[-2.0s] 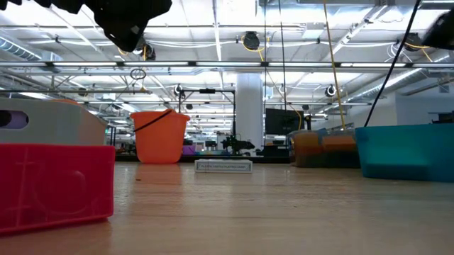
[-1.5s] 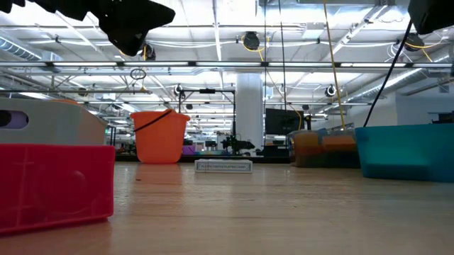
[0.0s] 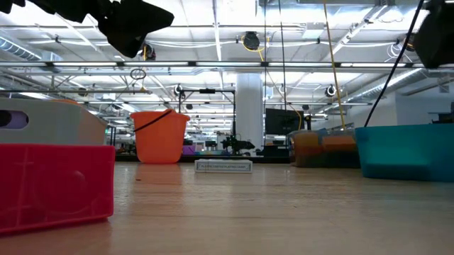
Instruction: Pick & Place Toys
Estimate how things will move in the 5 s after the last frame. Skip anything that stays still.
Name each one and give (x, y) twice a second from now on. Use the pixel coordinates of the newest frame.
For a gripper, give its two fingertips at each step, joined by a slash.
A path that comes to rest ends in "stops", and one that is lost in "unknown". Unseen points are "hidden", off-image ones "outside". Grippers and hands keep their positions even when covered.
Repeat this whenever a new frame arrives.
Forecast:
green toy block: hidden (428, 53) (374, 79) (345, 106) (344, 124) (345, 131) stops
red toy block: (48, 187) (48, 187) (48, 187) (48, 187) (48, 187) (48, 187) (48, 187) (48, 187) (44, 187) (25, 187) hidden
robot's left gripper: (172, 16)/outside (173, 14)/outside (176, 14)/outside (175, 20)/outside (173, 25)/outside (173, 26)/outside (174, 21)/outside (153, 4)/outside (128, 134)/(100, 106) (42, 165)/(1, 133) (25, 186)/outside
robot's right gripper: outside (433, 48)/(424, 60) (338, 66)/(339, 68) (348, 100)/(351, 100) (346, 121)/(348, 121) (345, 123)/(349, 121) (302, 62)/(304, 72) (286, 20)/(280, 33) (260, 72)/(255, 78) (244, 83)/(241, 85) (244, 85)/(240, 87)

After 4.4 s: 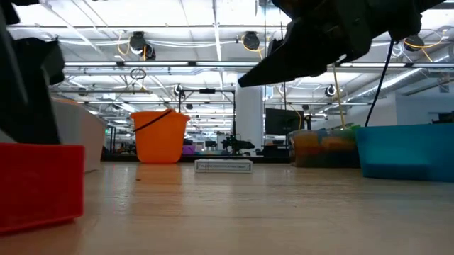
red toy block: (25, 187) hidden hidden hidden hidden hidden hidden hidden (48, 115) hidden hidden
robot's left gripper: (54, 159)/(12, 123) (30, 183)/(3, 181) (58, 154)/(28, 149) (3, 29)/outside outside outside outside outside (58, 139)/(69, 134) outside outside
robot's right gripper: (246, 83)/(242, 86) (244, 85)/(240, 87) (244, 85)/(241, 87) (244, 85)/(241, 87) (249, 93)/(244, 93) (249, 94)/(244, 93) (249, 93)/(244, 93) (255, 101)/(250, 100) (255, 99)/(249, 98) outside/(224, 9) outside

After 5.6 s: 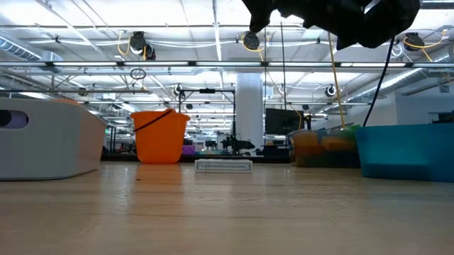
red toy block: hidden hidden hidden hidden hidden (331, 113) (328, 120) (323, 130) (321, 134) stops
robot's left gripper: outside outside outside outside outside (219, 44)/(228, 36) (220, 47)/(229, 37) (220, 47)/(230, 37) (220, 46)/(229, 38) (234, 65)/(246, 57) (238, 85)/(247, 81)
robot's right gripper: outside outside outside (255, 16)/(253, 23) (308, 73)/(310, 74) (328, 115)/(330, 115) (329, 125)/(331, 125) (330, 126)/(333, 125) (308, 86)/(309, 92) (300, 19)/(293, 33) (293, 36)/(289, 45)

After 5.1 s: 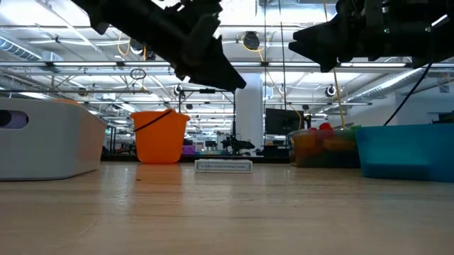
white playing card box: (223, 166) (223, 166) (223, 166) (223, 166) (223, 166) (223, 166) (223, 166) (223, 166) (223, 166) (223, 166) (221, 143)
robot's left gripper: (238, 86)/(246, 83) (232, 108)/(236, 105) (232, 102)/(237, 99) (231, 106)/(234, 100) (231, 109)/(235, 101) (223, 154)/(227, 157) (219, 158)/(223, 160) (217, 170)/(221, 175) (216, 168)/(223, 172) (209, 172)/(211, 177) (206, 174)/(207, 177)
robot's right gripper: (293, 36)/(289, 45) (291, 37)/(288, 45) (291, 43)/(288, 51) (291, 44)/(288, 52) (291, 45)/(288, 52) (291, 47)/(288, 54) stops

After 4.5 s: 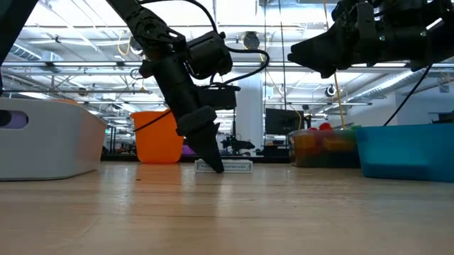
white playing card box: (223, 166) (221, 143) (219, 120) (219, 98) (228, 81) (238, 63) (239, 61) (240, 60) (248, 54) (304, 60) (370, 88)
robot's left gripper: (209, 172)/(211, 177) (206, 174)/(207, 177) (203, 167)/(204, 169) (214, 95)/(219, 97) (230, 59)/(235, 67) (231, 60)/(236, 71) (232, 60)/(237, 70) (237, 46)/(243, 53) (230, 8)/(238, 13) (221, 28)/(228, 26) (222, 31)/(229, 27)
robot's right gripper: (291, 49)/(288, 56) (291, 49)/(288, 56) (291, 47)/(288, 53) (286, 45)/(285, 56) (276, 43)/(272, 61) (256, 51)/(254, 72) (254, 55)/(253, 66) (254, 56)/(253, 63) (261, 48)/(260, 54) (314, 51)/(314, 54) (367, 71)/(366, 74)

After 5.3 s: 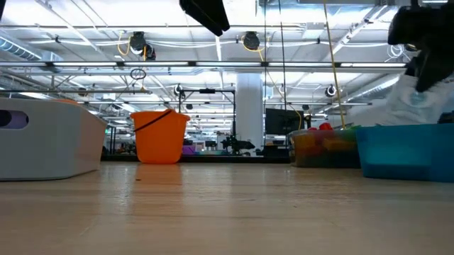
white playing card box: (416, 105) (430, 115) (433, 119) hidden hidden hidden hidden hidden hidden hidden hidden
robot's left gripper: (223, 35)/(230, 30) (226, 42)/(233, 35) (229, 42)/(233, 37) (200, 35)/(202, 30) (155, 5)/outside (134, 24)/(129, 7) (118, 35)/(112, 22) (114, 32)/(110, 26) (110, 29)/(109, 27) (109, 32)/(108, 31) (110, 40)/(108, 38)
robot's right gripper: (416, 87)/(414, 91) (434, 100)/(430, 104) (439, 87)/(425, 100) (392, 56)/(377, 64) (370, 25)/(359, 32) (358, 15)/(349, 22) (361, 32)/(354, 37) (369, 27)/(368, 27) (369, 39)/(369, 39) (369, 48)/(369, 48) (369, 48)/(368, 48)

